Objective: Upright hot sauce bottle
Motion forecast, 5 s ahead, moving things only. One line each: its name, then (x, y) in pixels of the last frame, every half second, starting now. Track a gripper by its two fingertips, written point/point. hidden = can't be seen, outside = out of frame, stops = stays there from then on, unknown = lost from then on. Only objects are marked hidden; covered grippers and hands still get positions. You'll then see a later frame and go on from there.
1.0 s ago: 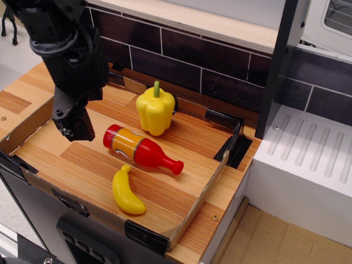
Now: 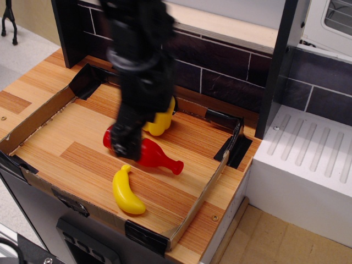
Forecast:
red hot sauce bottle: (141, 149) (141, 149) (141, 149) (141, 149) (141, 148) (140, 141) (131, 129) (151, 133) (159, 122) (156, 133) (156, 147)
black robot gripper: (129, 157)/(152, 124) (160, 175)/(184, 141) (175, 187)/(199, 155) (173, 182)/(194, 154) (173, 176)/(183, 162) (175, 163)/(186, 147) (168, 145)/(179, 128) (180, 132)/(191, 115) (179, 107)/(188, 89) (164, 113)/(170, 94) (160, 126)/(164, 107)

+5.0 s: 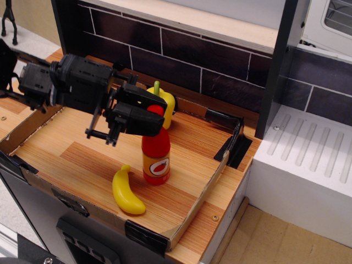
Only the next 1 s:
black robot gripper: (160, 126)/(164, 107) (161, 119)/(165, 92) (162, 112)/(166, 77)

